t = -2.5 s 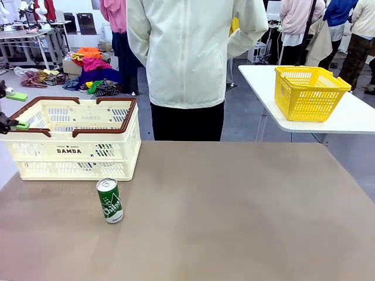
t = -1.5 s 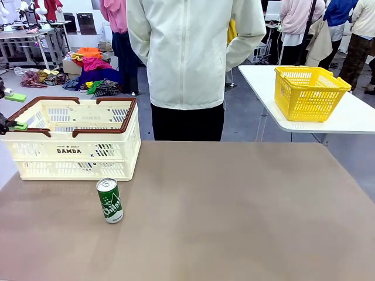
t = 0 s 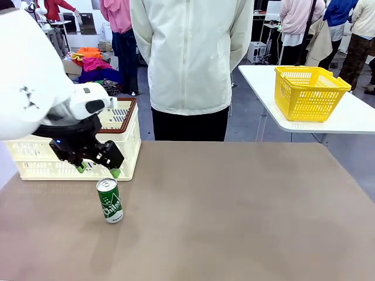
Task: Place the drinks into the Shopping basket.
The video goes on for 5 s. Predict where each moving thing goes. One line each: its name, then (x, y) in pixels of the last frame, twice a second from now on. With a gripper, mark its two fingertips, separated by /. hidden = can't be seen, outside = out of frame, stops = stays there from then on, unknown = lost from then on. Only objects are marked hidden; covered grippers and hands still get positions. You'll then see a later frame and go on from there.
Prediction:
green Chilsung soda can: (110, 201) (110, 201) (110, 201) (110, 201) (110, 201) (107, 195) (94, 166) (80, 137) (73, 125) (70, 123) (76, 83)
robot's left gripper: (116, 176)/(85, 170) (115, 177)/(85, 171) (118, 180)/(88, 176) (124, 199)/(95, 195) (125, 200)/(97, 197) (123, 202)/(104, 199) (122, 201)/(103, 199) (105, 149)/(86, 148) (82, 129)/(62, 130) (84, 123)/(64, 124) (84, 79)/(65, 83)

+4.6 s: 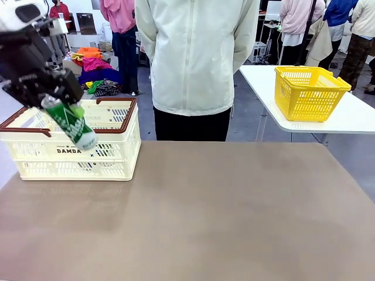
green Chilsung soda can: (70, 122) (77, 85) (85, 94) (96, 104) (111, 117) (112, 124) (99, 156) (97, 164) stops
robot's left gripper: (83, 122)/(63, 123) (88, 75)/(70, 78) (95, 89)/(78, 91) (103, 98)/(87, 100) (119, 114)/(105, 115) (120, 118)/(105, 119) (124, 112)/(100, 114) (124, 102)/(100, 104) (68, 75)/(45, 91) outside outside

